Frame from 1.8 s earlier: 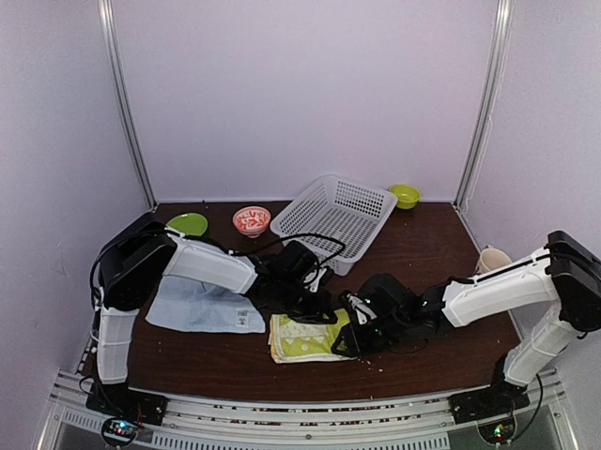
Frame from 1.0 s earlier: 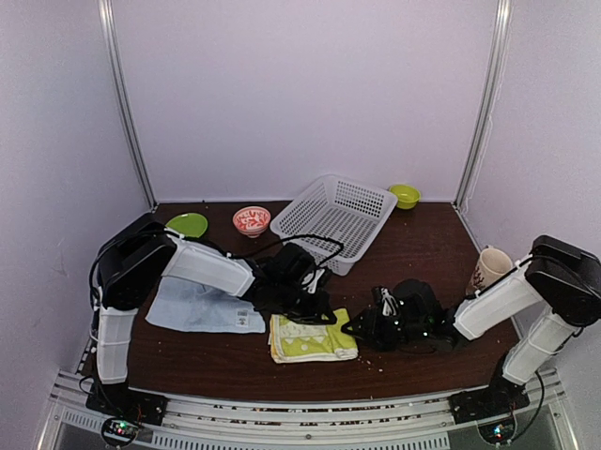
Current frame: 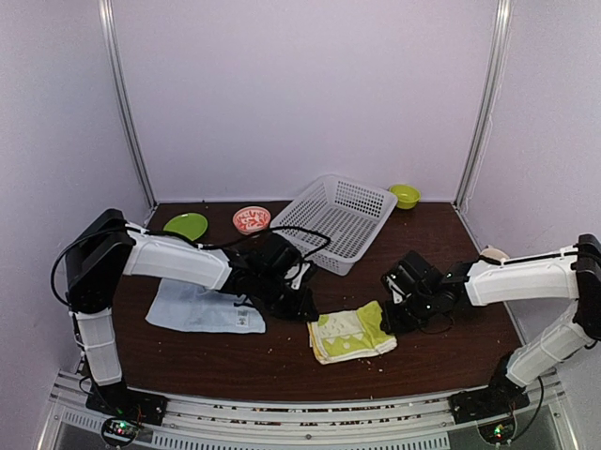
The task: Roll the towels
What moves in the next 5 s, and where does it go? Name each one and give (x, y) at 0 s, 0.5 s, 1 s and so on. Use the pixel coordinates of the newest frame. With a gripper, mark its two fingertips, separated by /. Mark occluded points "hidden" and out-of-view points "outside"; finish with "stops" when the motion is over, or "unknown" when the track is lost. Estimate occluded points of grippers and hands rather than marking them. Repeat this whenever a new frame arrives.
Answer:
robot's left gripper: (314, 319)/(318, 319) (318, 320)/(320, 320) (319, 324)/(320, 324) (320, 325)/(320, 325) (320, 325)/(320, 325) (320, 325)/(320, 325) (320, 325)/(321, 325) (320, 325)/(321, 325) (311, 326)/(316, 326) (324, 315)/(329, 315) (343, 312)/(347, 311)
robot's right gripper: (383, 326)/(384, 326) (381, 320)/(382, 319) (370, 318)/(372, 317) (367, 321)/(368, 321) (378, 315)/(379, 314) (369, 324)/(371, 323) (358, 329)/(364, 326) (350, 330)/(358, 327) (341, 342)/(353, 337) stops

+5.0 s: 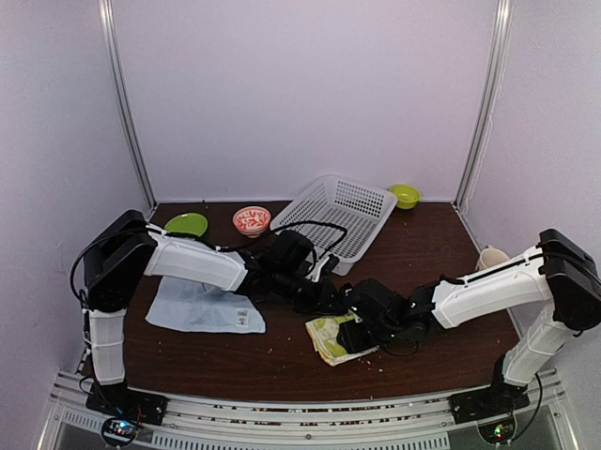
robot's left gripper: (343, 313)/(347, 312) (348, 320)/(351, 319) (346, 317)/(346, 317) (344, 319)/(345, 318) (341, 319)/(342, 319) (341, 319)/(341, 319) (331, 321)/(334, 320) (311, 330)/(316, 329) stops
robot's right gripper: (338, 340)/(354, 335) (335, 341)/(354, 335) (347, 325)/(365, 319) (357, 345)/(363, 343) (364, 321)/(383, 321) (357, 328)/(367, 331) (361, 325)/(364, 325) (362, 320)/(365, 319) (357, 320)/(359, 319) (347, 327)/(349, 326) (333, 332)/(340, 328)

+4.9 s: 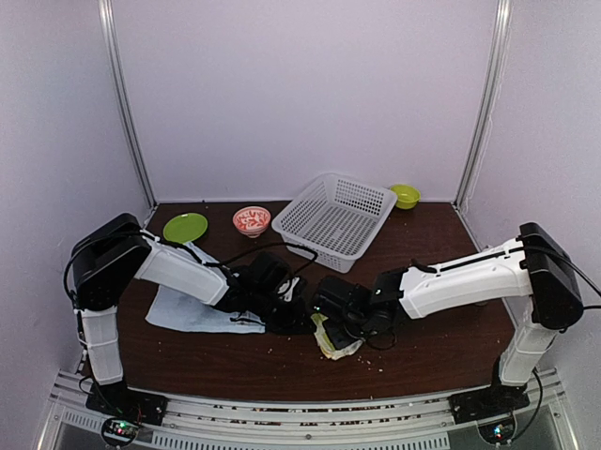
robot's left gripper: (312, 331)/(315, 330) (312, 331)/(315, 330) (308, 333)/(311, 333) (305, 319)/(308, 319) (317, 314)/(320, 313) (323, 319)/(323, 318) stops
robot's right gripper: (336, 331)/(342, 328) (320, 337)/(331, 332) (310, 343)/(322, 338) (309, 344)/(322, 339) (309, 343)/(322, 338) (310, 344)/(325, 338) (322, 337)/(332, 332) (331, 350)/(335, 348) (335, 323)/(358, 318) (329, 333)/(350, 335) (323, 338)/(332, 340)

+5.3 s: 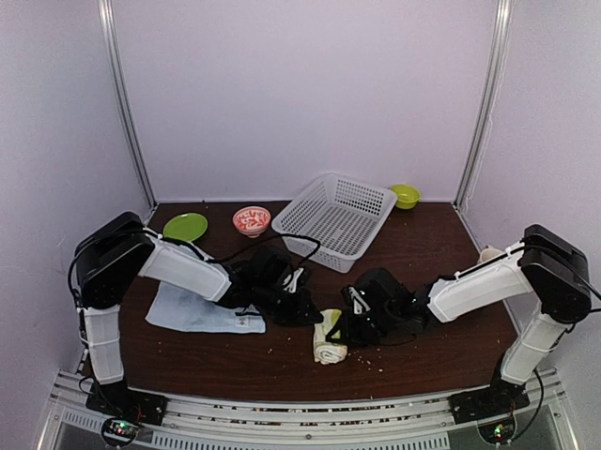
green and white patterned towel: (330, 337) (367, 273) (343, 202) (313, 201) (309, 216) (308, 226) stops
robot's left gripper: (321, 320)/(321, 320) (291, 272)/(292, 272) (263, 274)/(264, 274) (253, 275)/(255, 274) (252, 279)/(253, 279) (255, 281)/(256, 281) (257, 285)/(259, 285) (258, 285)/(259, 285) (255, 283)/(257, 283) (202, 300)/(220, 299) (175, 312)/(194, 307)
robot's right gripper: (327, 340)/(332, 341) (364, 275)/(369, 276) (341, 201)/(345, 204) (313, 201)/(316, 204) (309, 214)/(312, 217) (306, 230)/(310, 234) (299, 233)/(307, 240) (291, 227)/(313, 247) (306, 205)/(331, 228) (303, 211)/(335, 220) (259, 324)/(281, 313)

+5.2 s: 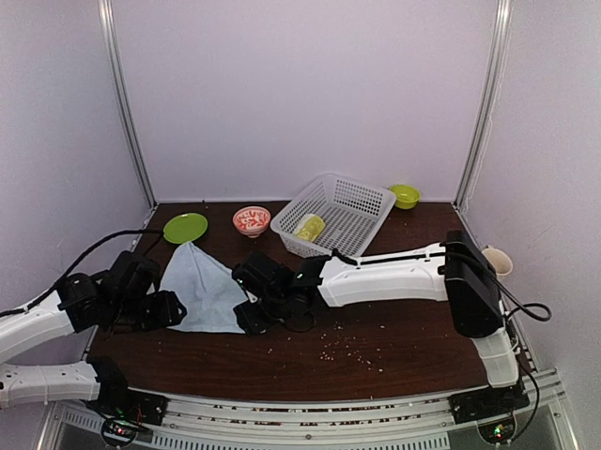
light blue towel: (202, 296) (202, 296) (239, 314) (289, 337) (279, 330) (269, 334) (265, 337) stops
robot's left gripper: (166, 316)/(185, 311) (161, 319)/(179, 313) (153, 305)/(171, 300) (208, 325)/(224, 327) (181, 273)/(195, 272) (164, 290)/(179, 289) (197, 330)/(216, 341) (248, 387)/(259, 409) (240, 395)/(252, 413) (239, 399)/(251, 413) (225, 390)/(239, 402)
robot's right gripper: (240, 323)/(263, 311) (255, 331)/(263, 326) (319, 300)/(320, 300) (369, 347)/(369, 346) (289, 231)/(290, 231) (234, 383)/(247, 373) (320, 330)/(338, 322) (345, 332)/(362, 325) (357, 332)/(373, 326) (355, 332)/(372, 327) (352, 334)/(369, 329)

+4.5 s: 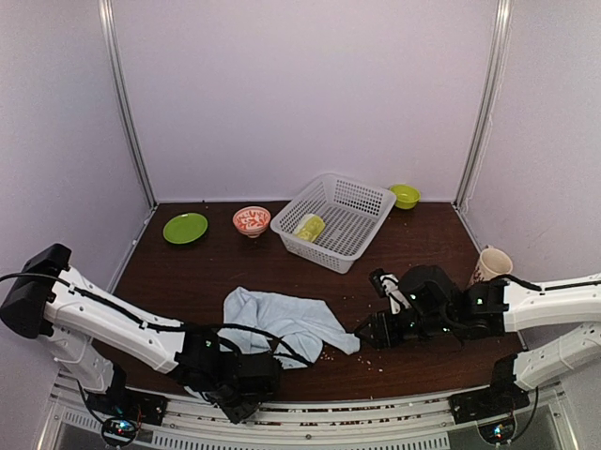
light blue towel: (266, 337) (266, 337) (266, 337) (263, 337) (263, 337) (263, 337) (263, 337) (264, 333) (239, 321) (226, 302) (228, 308)
robot's left gripper: (238, 398)/(250, 412) (225, 390)/(239, 401) (224, 390)/(237, 398) (220, 372)/(238, 384) (212, 381)/(227, 391) (212, 391)/(228, 402) (223, 401)/(224, 402) (201, 325)/(202, 326) (139, 276)/(140, 276) (121, 217)/(122, 217) (128, 224)/(129, 224)
robot's right gripper: (355, 332)/(372, 327) (352, 334)/(368, 329) (349, 338)/(365, 333) (349, 338)/(365, 334) (350, 340)/(366, 335) (350, 341)/(366, 336) (350, 341)/(366, 336) (356, 322)/(373, 318) (331, 325)/(351, 321) (338, 342)/(357, 336) (348, 338)/(368, 333)

